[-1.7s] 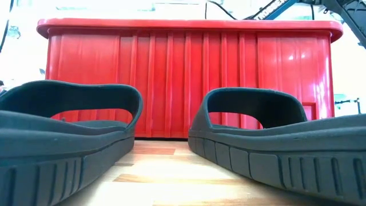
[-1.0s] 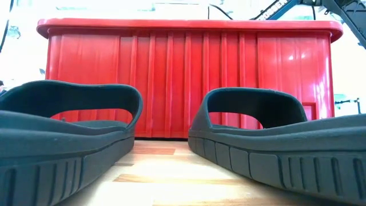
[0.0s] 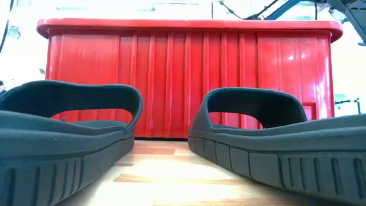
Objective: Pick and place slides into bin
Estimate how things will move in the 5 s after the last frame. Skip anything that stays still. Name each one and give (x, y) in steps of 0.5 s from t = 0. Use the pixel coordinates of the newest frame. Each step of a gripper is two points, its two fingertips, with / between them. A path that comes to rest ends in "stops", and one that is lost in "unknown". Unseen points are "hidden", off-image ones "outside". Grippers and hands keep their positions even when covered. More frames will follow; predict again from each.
left gripper: outside outside outside outside outside outside outside (101, 2)/(106, 2) outside outside (45, 43)/(68, 48)

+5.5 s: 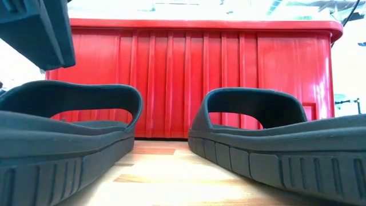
black slide sandal: (64, 141) (64, 141) (64, 141) (65, 141) (69, 126) (76, 81) (98, 52) (101, 41) (116, 34) (158, 25) (187, 19)
left gripper: (53, 69)/(70, 65) (90, 80)/(102, 73) (89, 103)/(101, 93) (96, 104)/(105, 95) (102, 97)/(108, 90) (109, 67)/(114, 62) (127, 21)/(133, 17) outside outside outside outside

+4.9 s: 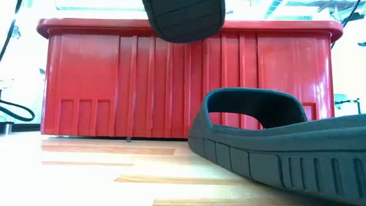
black slide sandal: (185, 18) (194, 21) (194, 19) (200, 11) (209, 1) hidden (157, 13) (152, 19) (150, 25) (148, 31) hidden
left gripper: outside outside outside outside outside outside outside (160, 25)/(164, 26) (158, 31)/(164, 33) (157, 38)/(163, 40) (155, 47)/(161, 48)

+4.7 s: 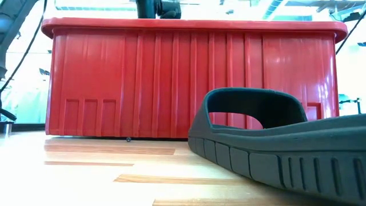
left gripper: (157, 41)/(162, 42) (154, 51)/(161, 51) (152, 60)/(159, 60) (149, 65)/(158, 65) (145, 72)/(157, 72) (142, 72)/(157, 72) (140, 73)/(157, 73) (133, 63)/(151, 63) (128, 51)/(146, 51) (128, 28)/(141, 28) (132, 1)/(135, 1)

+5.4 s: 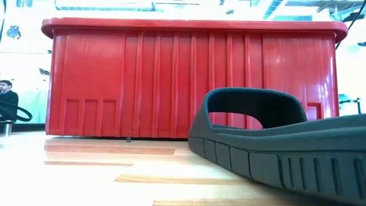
black slide sandal: (279, 144) (279, 144) (279, 144) (279, 144) (279, 144) (279, 144) (276, 139) (274, 134) (265, 96) (250, 57) (218, 44)
right gripper: outside outside outside outside (247, 96)/(236, 84) (246, 101)/(234, 92) (239, 103)/(231, 94) (232, 104)/(229, 96) (230, 74)/(227, 67) (225, 36)/(222, 31) (210, 6)/(208, 2)

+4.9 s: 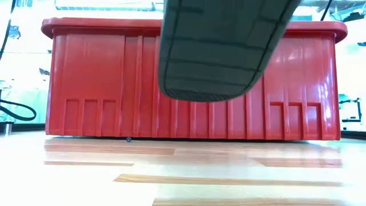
black slide sandal: (222, 46) (202, 37) (196, 24) (195, 17) (189, 9) (180, 1) hidden (180, 10) (176, 15) (174, 28) hidden
right gripper: (210, 6)/(208, 2) outside outside outside outside outside outside outside (176, 21)/(173, 21) (176, 32)/(172, 32) (178, 53)/(172, 53)

